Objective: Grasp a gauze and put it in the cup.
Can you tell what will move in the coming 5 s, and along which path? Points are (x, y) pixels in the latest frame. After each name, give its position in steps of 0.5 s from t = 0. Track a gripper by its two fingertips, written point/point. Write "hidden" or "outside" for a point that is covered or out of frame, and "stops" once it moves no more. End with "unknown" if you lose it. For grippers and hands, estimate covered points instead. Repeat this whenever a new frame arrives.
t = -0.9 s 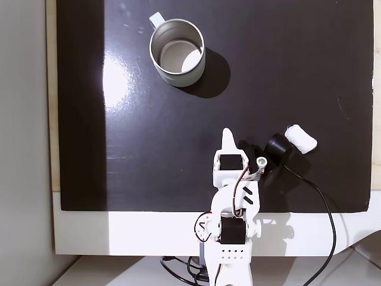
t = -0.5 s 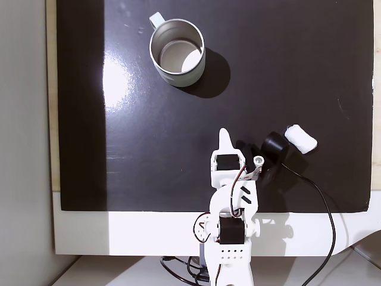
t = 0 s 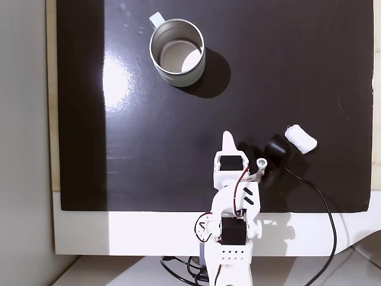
white gauze roll: (301, 139) (301, 139) (301, 139) (301, 139) (301, 139) (301, 139) (301, 139) (299, 141) (295, 148) (295, 146) (288, 131)
gripper: (229, 134)/(229, 134) (252, 139)/(252, 139) (283, 147)/(283, 147) (306, 155)/(307, 154) (302, 152)/(316, 130) (306, 155)/(320, 132) (299, 151)/(311, 128) (294, 152)/(304, 131) (293, 154)/(295, 150) (299, 150)/(301, 146) (294, 139)/(297, 134)

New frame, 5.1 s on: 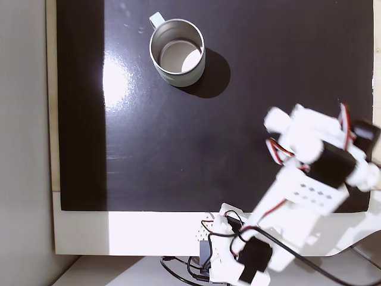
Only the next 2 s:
white gauze roll: (283, 125) (230, 72) hidden hidden hidden
gripper: (287, 128)/(290, 123) (235, 76)/(236, 69) (185, 51)/(185, 45) (175, 55)/(175, 49) (173, 56)/(171, 21)

